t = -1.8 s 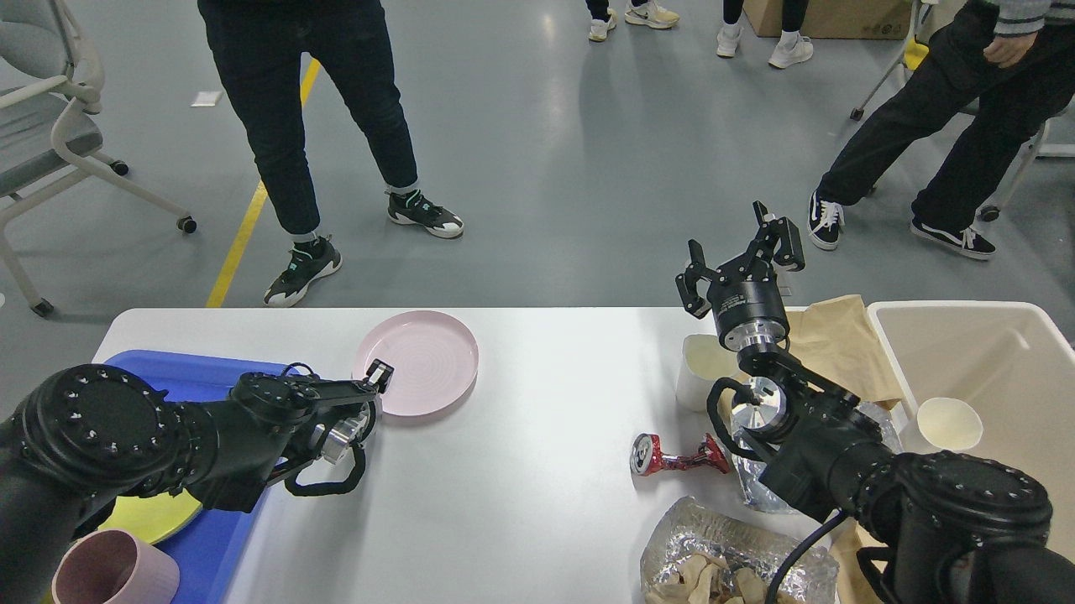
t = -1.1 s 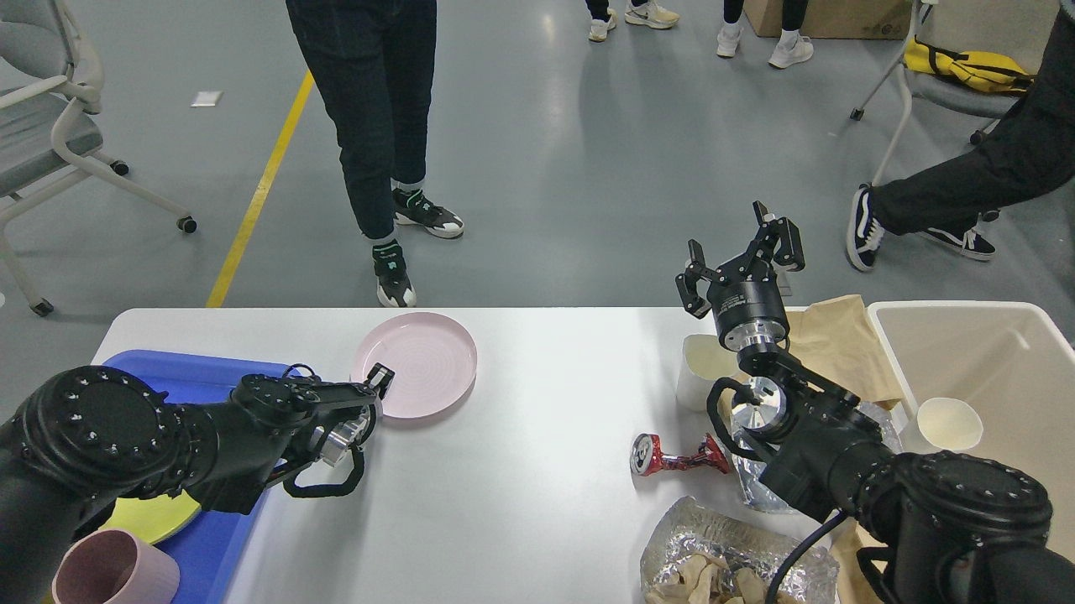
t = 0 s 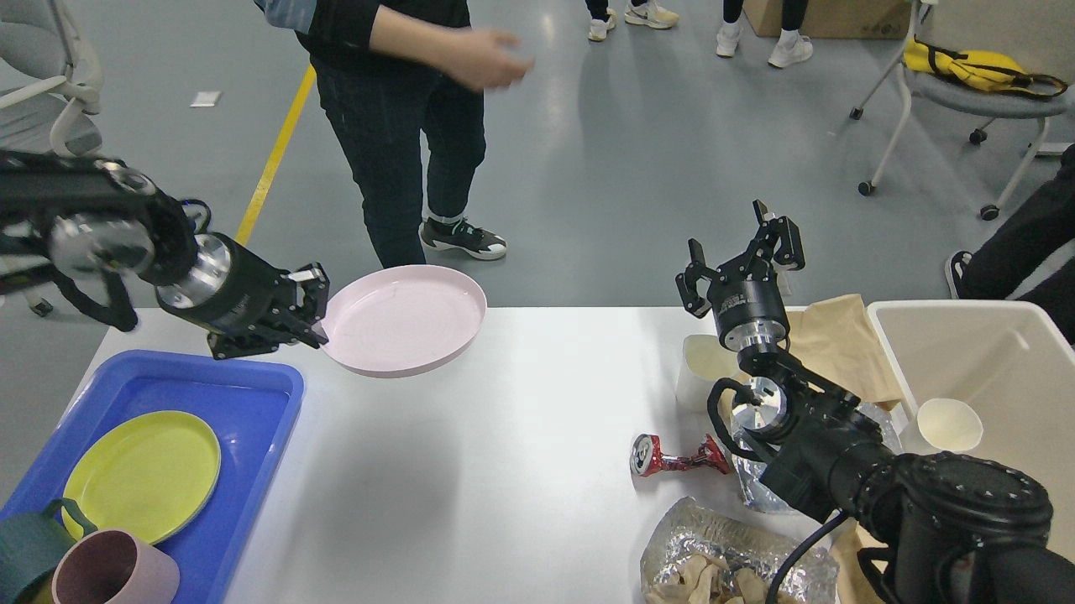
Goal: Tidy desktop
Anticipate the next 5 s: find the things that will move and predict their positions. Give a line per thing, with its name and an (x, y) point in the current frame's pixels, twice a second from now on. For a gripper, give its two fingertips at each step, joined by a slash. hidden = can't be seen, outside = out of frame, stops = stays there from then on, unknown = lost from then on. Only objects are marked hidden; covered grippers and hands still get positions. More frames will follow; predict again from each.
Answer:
pink plate: (403, 319) (271, 401) (170, 461) (138, 476) stops
robot's left gripper: (323, 345)/(323, 345) (179, 377)/(179, 377) (67, 505)/(66, 505) (47, 495)/(7, 520) (57, 463)/outside (132, 374)/(58, 428) (371, 196)/(327, 258) (441, 182)/(408, 245) (426, 208)/(406, 274) (335, 150)/(384, 202) (296, 151)/(361, 184)

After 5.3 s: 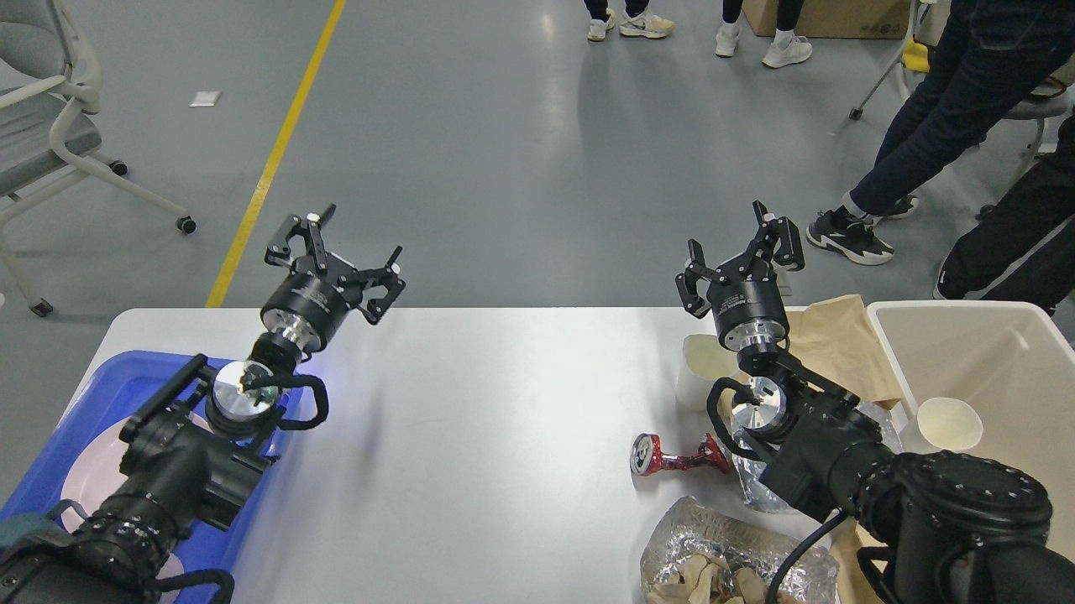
robot's left gripper: (338, 201)/(396, 239) (352, 248)/(410, 284) (320, 247)/(385, 274) stops
robot's right gripper: (759, 203)/(700, 237) (759, 203)/(700, 238) (759, 203)/(700, 238) (759, 203)/(700, 238) (800, 144)/(737, 182) outside/(964, 10) outside outside/(890, 32) (729, 143)/(783, 154) (752, 351)/(829, 343) (792, 454)/(871, 462)

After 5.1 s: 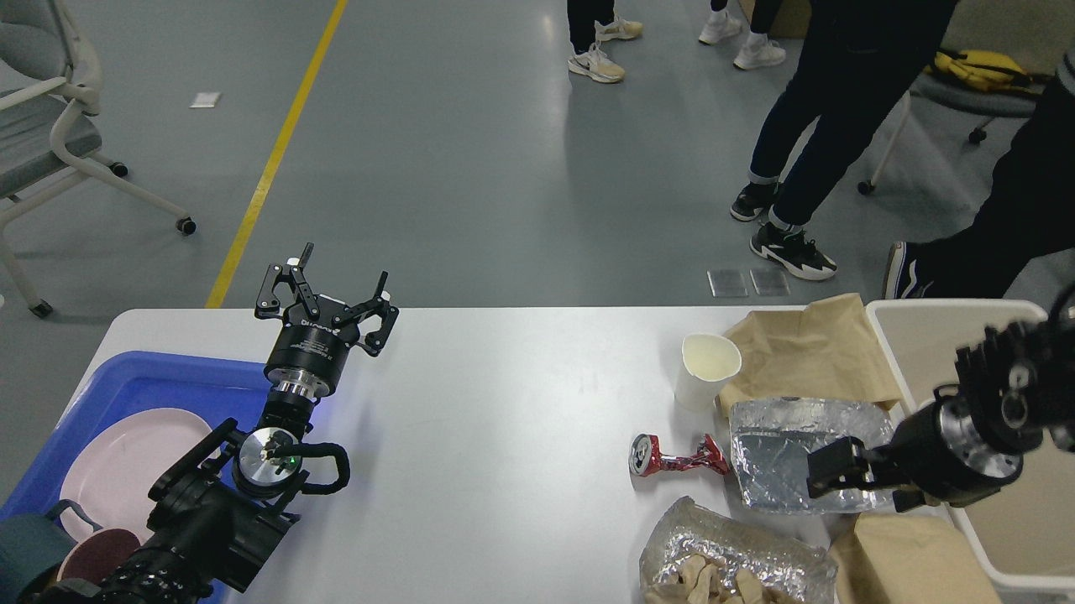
brown paper bag: (915, 570) (915, 570) (919, 580) (933, 582) (965, 563) (1002, 474) (934, 413) (861, 357) (946, 377) (1005, 447) hidden
white paper cup: hidden (941, 433) (941, 433) (941, 433) (938, 427) (923, 387) hidden hidden hidden hidden hidden
robot's right gripper: (805, 482)/(883, 493) (873, 579)/(954, 593) outside outside outside (996, 451)/(996, 451) (887, 323)/(887, 323) (776, 287)/(776, 287) (936, 339)/(936, 339) (976, 409)/(1052, 420) (962, 406)/(1034, 422)

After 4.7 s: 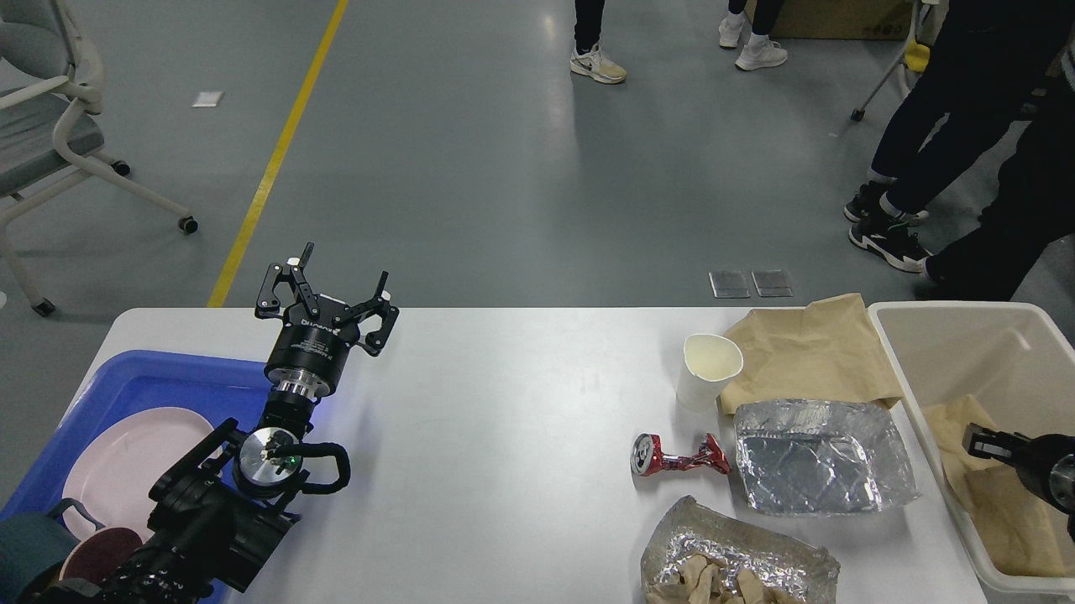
brown paper bag: (810, 357) (810, 357) (810, 357) (810, 357) (810, 357) (810, 357) (810, 357) (815, 353) (849, 231) (808, 184) (723, 321)
robot's right gripper: (963, 424)/(1036, 439) (986, 307)/(1061, 322) (885, 184)/(955, 206) (788, 287)/(858, 304) (870, 326)/(933, 339) (841, 356)/(899, 375) (871, 375)/(891, 380) (883, 378)/(883, 378) (919, 295)/(919, 295) (906, 132)/(906, 132) (822, 286)/(822, 286)

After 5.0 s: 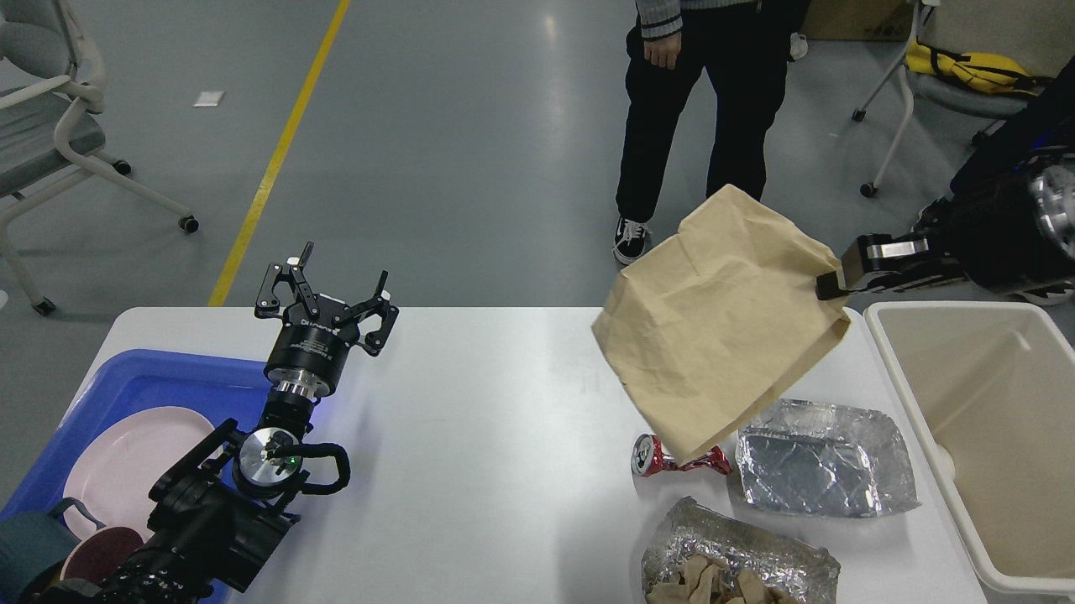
brown paper bag: (721, 320) (929, 363) (992, 386) (973, 448) (961, 469) hidden (957, 463) (957, 464) stops
empty foil tray: (823, 456) (823, 456) (823, 456) (823, 456) (823, 456) (823, 456) (823, 456) (820, 458) (817, 459) (800, 438) (756, 385)
robot's right gripper: (819, 287)/(819, 287) outside (1026, 386)/outside (1014, 341)/outside (821, 292)/(884, 324) (788, 420)/(855, 448) (832, 499)/(889, 553) (882, 513)/(882, 513) (875, 498)/(875, 498) (904, 443)/(904, 443) (842, 258)/(842, 258)

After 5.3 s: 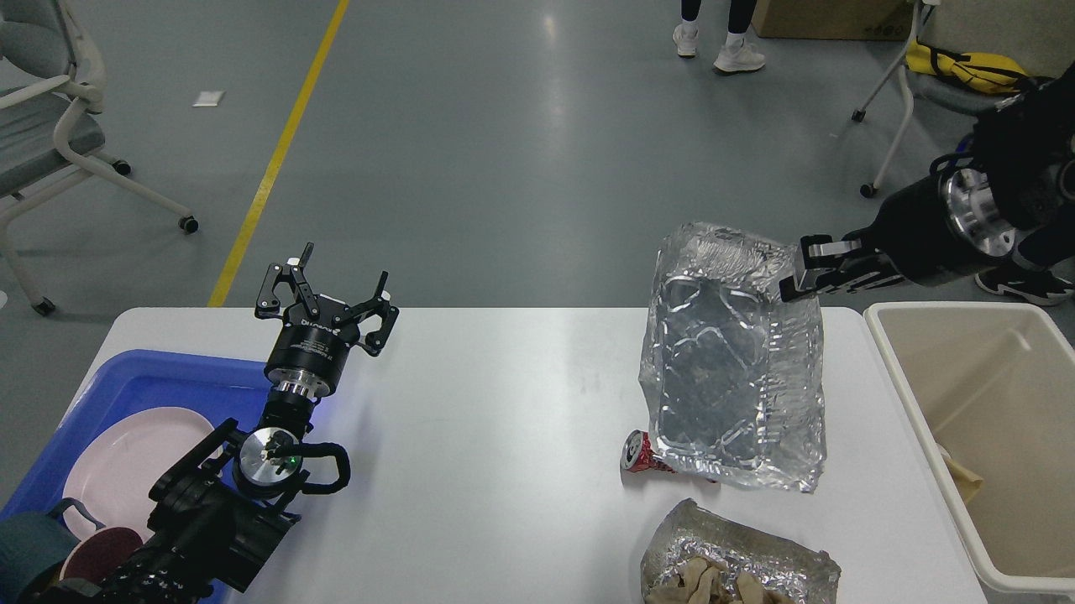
empty foil tray: (734, 357) (814, 374) (929, 391) (986, 422) (954, 456) stops
white paper cup: hidden hidden hidden (707, 371) (707, 371) (707, 371) (707, 371) (707, 371) (681, 361) (654, 359) (660, 337)
robot's right gripper: (785, 273)/(785, 273) (992, 289)/(992, 289) outside (1055, 349)/outside (925, 244)/(992, 274) (763, 344)/(834, 349) (770, 356)/(825, 386) (748, 353)/(792, 394) (740, 368)/(782, 409) (728, 354)/(766, 399) (774, 313)/(811, 363)

